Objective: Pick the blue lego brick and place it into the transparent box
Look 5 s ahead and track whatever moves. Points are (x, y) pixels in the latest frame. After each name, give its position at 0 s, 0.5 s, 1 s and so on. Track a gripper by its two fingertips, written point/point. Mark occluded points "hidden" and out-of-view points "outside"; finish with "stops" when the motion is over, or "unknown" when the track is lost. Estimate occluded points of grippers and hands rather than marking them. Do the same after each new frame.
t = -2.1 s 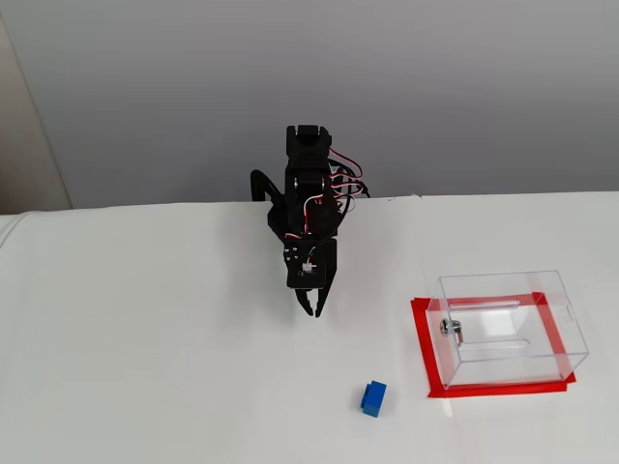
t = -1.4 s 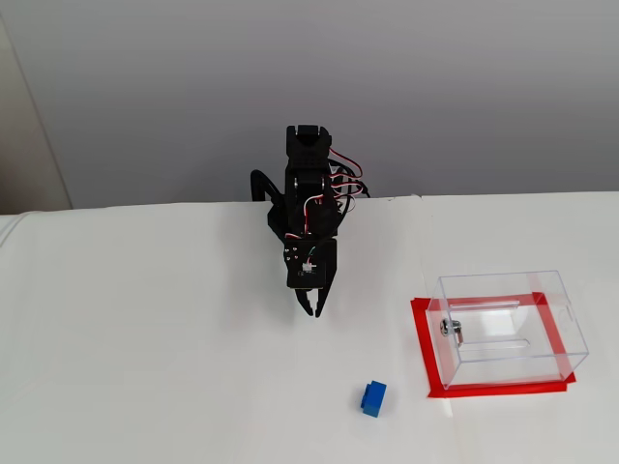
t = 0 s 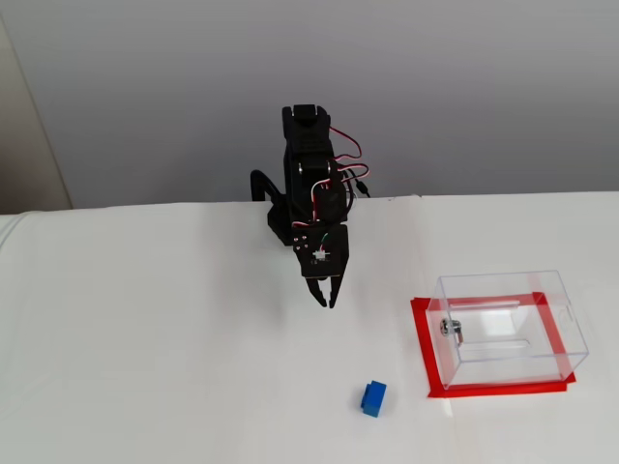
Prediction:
gripper: (328, 306)/(328, 306) (334, 316)/(334, 316) (343, 340)/(343, 340) (371, 350)/(370, 350) (389, 360)/(388, 360) (389, 372)/(389, 372) (369, 367)/(349, 362) (370, 383)/(348, 377) (380, 393)/(358, 387) (382, 394)/(360, 388) (384, 399)/(364, 394)

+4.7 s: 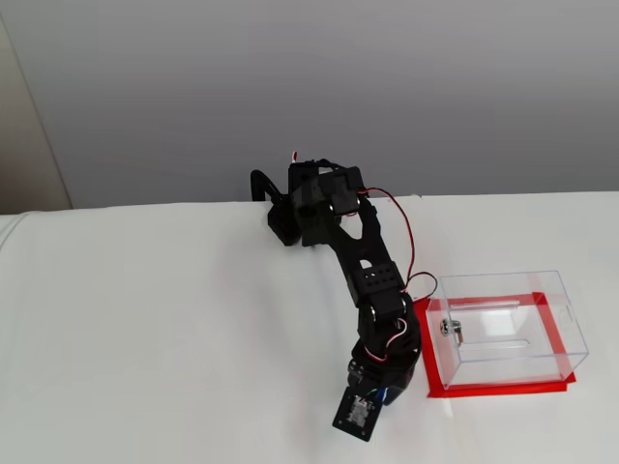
blue lego brick: (373, 398) (373, 398) (381, 403) (387, 400) (393, 397) (399, 393) (393, 363) (439, 332) (488, 314) (537, 296) (538, 296)
gripper: (382, 398)/(361, 392) (385, 399)/(364, 394) (385, 399)/(374, 396) (387, 398)/(376, 395) (393, 397)/(382, 395) (403, 387)/(391, 386) (400, 358)/(387, 359) (448, 331)/(435, 335) (516, 304)/(506, 311) (537, 294)/(530, 302) (538, 293)/(530, 301)

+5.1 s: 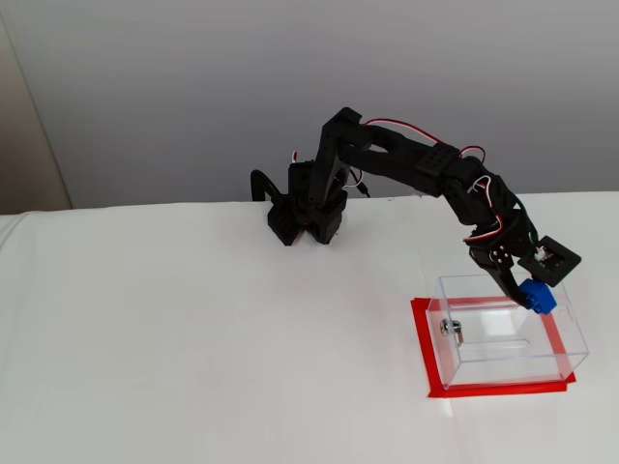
blue lego brick: (538, 296) (493, 317) (500, 322) (506, 326) (513, 331) stops
gripper: (538, 293)/(530, 301) (538, 294)/(521, 312) (538, 294)/(521, 312) (537, 293)/(536, 294) (502, 304)/(502, 304) (413, 303)/(412, 303) (337, 292)/(336, 292) (327, 303)/(327, 303) (317, 313)/(316, 313) stops

